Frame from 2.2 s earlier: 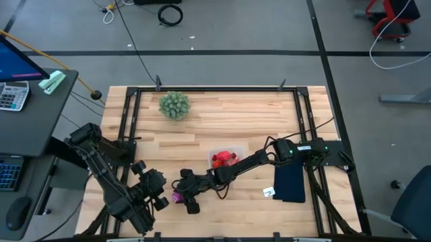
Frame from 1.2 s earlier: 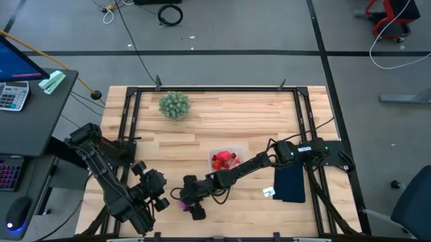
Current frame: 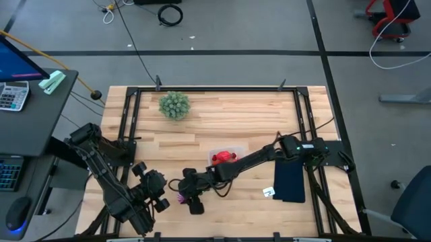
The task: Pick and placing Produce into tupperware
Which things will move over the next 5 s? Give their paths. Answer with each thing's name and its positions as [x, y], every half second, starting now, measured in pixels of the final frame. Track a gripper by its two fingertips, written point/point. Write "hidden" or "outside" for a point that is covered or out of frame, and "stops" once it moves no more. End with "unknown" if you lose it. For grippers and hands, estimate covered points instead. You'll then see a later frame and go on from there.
purple striped toy onion: [183, 197] hidden hidden hidden hidden [237, 162] stops
robot's left gripper: [164, 175]/[166, 180] [166, 179]/[169, 184] [166, 183]/[168, 188] [166, 184]/[169, 188] [167, 184]/[169, 189] [163, 163]/[166, 167] [142, 124]/[144, 128] [165, 158]/[165, 161] [169, 140]/[169, 144] [169, 136]/[168, 140] [171, 135]/[171, 139]
robot's right gripper: [181, 204]/[180, 194] [214, 166]/[216, 155] [233, 152]/[236, 143] [228, 161]/[231, 151] [228, 164]/[231, 154] [235, 163]/[238, 152] [256, 143]/[261, 130] [260, 162]/[261, 151] [271, 145]/[271, 132] [265, 154]/[264, 142] [262, 157]/[261, 146]

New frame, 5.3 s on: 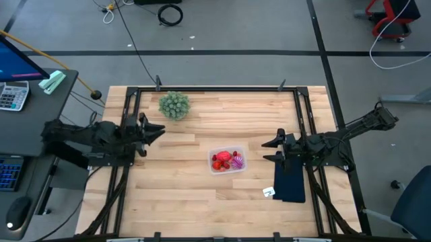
robot's left gripper: [166, 127]/[166, 131] [164, 132]/[164, 136] [167, 134]/[167, 139] stops
robot's right gripper: [263, 157]/[261, 146] [262, 155]/[262, 144] [262, 155]/[262, 144] [262, 155]/[261, 145] [262, 155]/[261, 144] [262, 155]/[261, 145] [266, 154]/[264, 143] [271, 152]/[269, 140] [269, 153]/[267, 142] [267, 156]/[265, 145] [266, 158]/[265, 147]

